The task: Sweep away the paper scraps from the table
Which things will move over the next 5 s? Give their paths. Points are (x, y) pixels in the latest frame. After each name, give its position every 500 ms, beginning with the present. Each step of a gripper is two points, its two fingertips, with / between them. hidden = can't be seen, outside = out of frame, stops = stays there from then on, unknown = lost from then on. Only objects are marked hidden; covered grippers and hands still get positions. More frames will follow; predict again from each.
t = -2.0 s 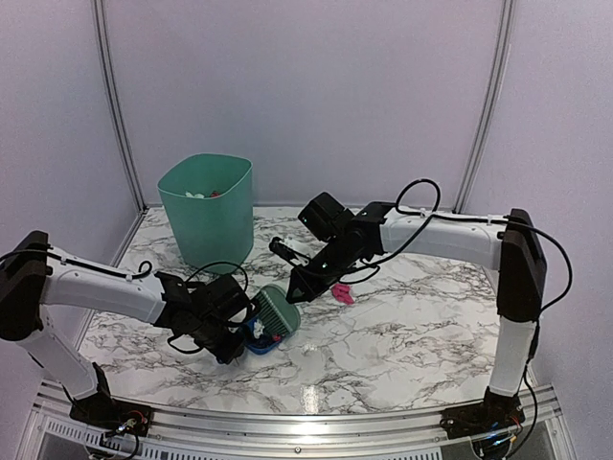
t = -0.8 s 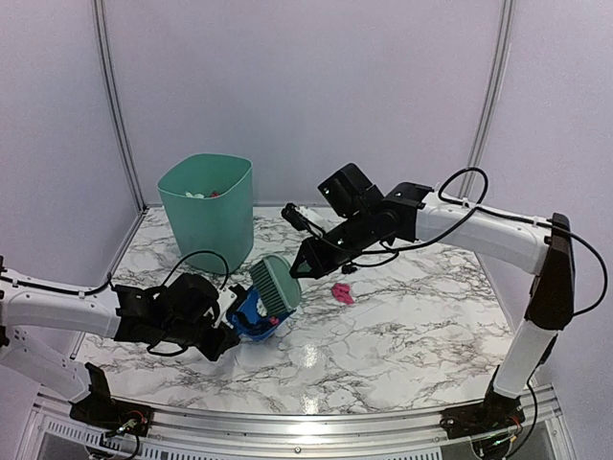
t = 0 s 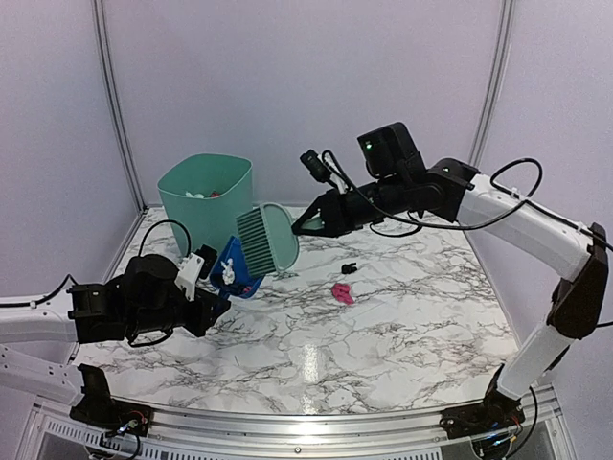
blue dustpan: (236, 273) (237, 260) (237, 244) (234, 202) (230, 164) (220, 151) (215, 144) (212, 135) (211, 125) (213, 106) (244, 137)
green hand brush: (274, 238) (287, 210) (307, 190) (330, 193) (342, 195) (345, 198) (352, 198) (361, 197) (361, 195) (370, 185) (375, 212)
white paper scrap: (228, 271) (222, 260) (221, 245) (218, 206) (216, 170) (209, 158) hidden hidden hidden hidden hidden
dark navy paper scrap: (231, 287) (227, 275) (227, 259) (228, 217) (227, 174) (217, 157) hidden hidden hidden hidden hidden
small red paper scrap: (246, 288) (243, 278) (244, 259) (242, 215) (237, 171) hidden hidden hidden hidden hidden hidden
robot's left gripper: (223, 301)/(227, 303) (222, 291)/(226, 293) (221, 276)/(226, 277) (221, 246)/(226, 247) (223, 187)/(227, 185) (212, 178)/(216, 176) (212, 169)/(214, 165) (216, 151)/(216, 146) (216, 138)/(214, 132) (213, 116)/(210, 111) (233, 135)/(235, 130)
robot's right gripper: (294, 229)/(295, 229) (309, 205)/(310, 205) (330, 185)/(331, 185) (354, 181)/(355, 181) (360, 192)/(361, 193) (361, 195)/(362, 196) (366, 198)/(367, 198) (376, 196)/(377, 196) (374, 192)/(375, 192) (379, 182)/(380, 182) (376, 198)/(377, 198)

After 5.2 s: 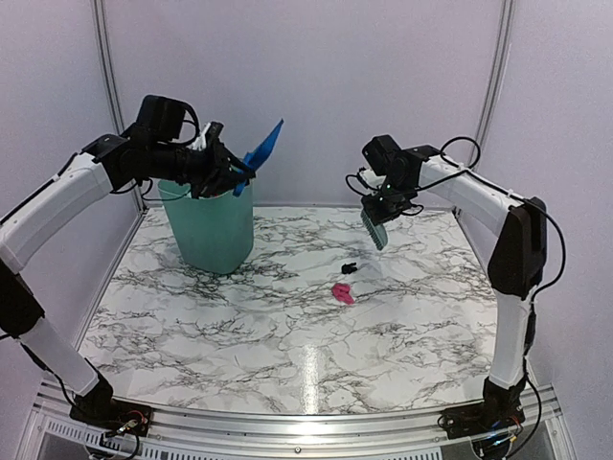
blue dustpan: (258, 156) (260, 269) (263, 318) (287, 339) (298, 340) (300, 342) (307, 342) (306, 342) (302, 337) (298, 327) (292, 310)
green hand brush: (375, 226) (357, 259) (344, 277) (349, 298) (366, 294) (358, 306) (338, 315) (331, 317) (330, 322) (338, 328) (344, 314)
pink paper scrap: (342, 293) (342, 293) (344, 298) (353, 325) (355, 331) (344, 336) (324, 338) (313, 341) (304, 341) (303, 336) (298, 319)
black paper scrap: (349, 268) (347, 270) (336, 286) (333, 315) (333, 317) (333, 317) (316, 317) (314, 317) hidden (305, 330) (303, 312)
robot's left gripper: (249, 179)/(252, 176) (235, 292)/(239, 294) (235, 332)/(239, 336) (259, 347)/(262, 351) (267, 347)/(270, 351) (267, 347)/(269, 352) (274, 346)/(277, 350) (275, 346)/(277, 350) (268, 349)/(270, 353) (275, 337)/(278, 341) (270, 326)/(273, 329)
robot's right gripper: (376, 220)/(377, 219) (356, 254)/(357, 253) (347, 277)/(348, 276) (353, 294)/(353, 293) (380, 285)/(381, 285) (367, 302)/(368, 301) (342, 306)/(343, 306) (336, 305)/(337, 305) (342, 290)/(343, 290) (350, 313)/(351, 312) (357, 298)/(358, 298)

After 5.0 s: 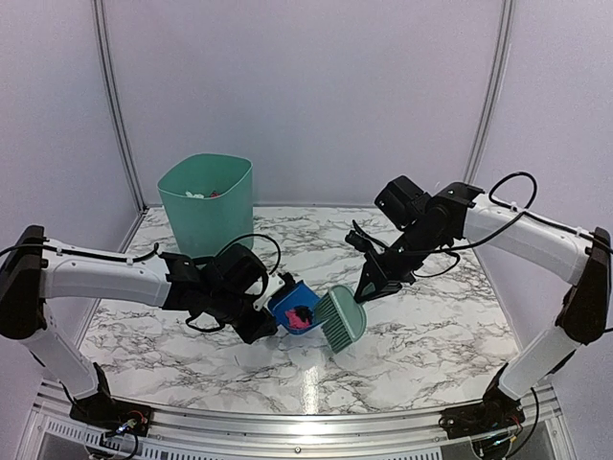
blue dustpan: (292, 310) (292, 295) (291, 273) (296, 255) (260, 155) (216, 128) (213, 131) (214, 115) (218, 101) (233, 142) (192, 275)
green hand brush: (344, 315) (338, 293) (341, 265) (356, 238) (387, 208) (374, 203) (360, 199) (363, 190) (379, 181) (391, 179) (395, 205)
pink paper scrap: (298, 319) (298, 304) (293, 281) (292, 264) (257, 160) (209, 141) (207, 192) stops
black paper scrap: (303, 312) (301, 296) (292, 270) (289, 253) (250, 153) hidden hidden hidden hidden hidden hidden
robot's left gripper: (270, 326)/(274, 330) (273, 316)/(276, 319) (275, 299)/(279, 301) (275, 280)/(279, 282) (246, 180)/(250, 179) (213, 157)/(216, 153) (217, 148)/(217, 143) (217, 121)/(216, 116) (220, 110)/(219, 105) (227, 175)/(231, 172) (177, 301)/(182, 300)
robot's right gripper: (357, 299)/(358, 299) (352, 278)/(353, 278) (357, 253)/(358, 253) (373, 229)/(374, 229) (402, 203)/(403, 204) (387, 201)/(388, 201) (371, 196)/(372, 197) (374, 187)/(375, 188) (392, 180)/(393, 180) (402, 178)/(403, 178) (405, 205)/(406, 205)

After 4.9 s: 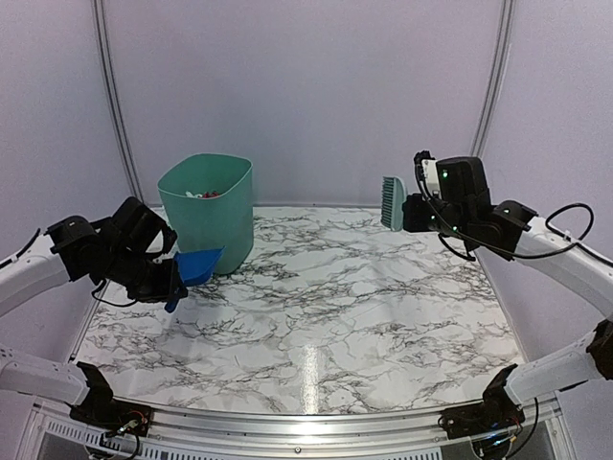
blue dustpan: (193, 270) (189, 312) (192, 315) stops
green hand brush: (396, 204) (390, 212) (379, 222) (348, 243) (313, 268) (305, 281) (309, 291) (317, 293) stops
robot's left gripper: (180, 294)/(184, 294) (173, 329)/(178, 329) (183, 336)/(188, 336) (175, 334)/(196, 332) (167, 306)/(205, 299) (156, 305)/(194, 298) (154, 305)/(192, 299) (153, 302)/(191, 297) (141, 253)/(181, 248) (111, 205)/(153, 204) (104, 202)/(146, 200)
robot's right gripper: (405, 206)/(406, 206) (400, 211)/(401, 211) (387, 223)/(388, 223) (364, 241)/(365, 241) (320, 259)/(321, 259) (320, 274)/(322, 276) (329, 287)/(337, 293) (341, 286)/(361, 295) (355, 253)/(382, 259) (392, 176)/(427, 182) (434, 178)/(468, 192)

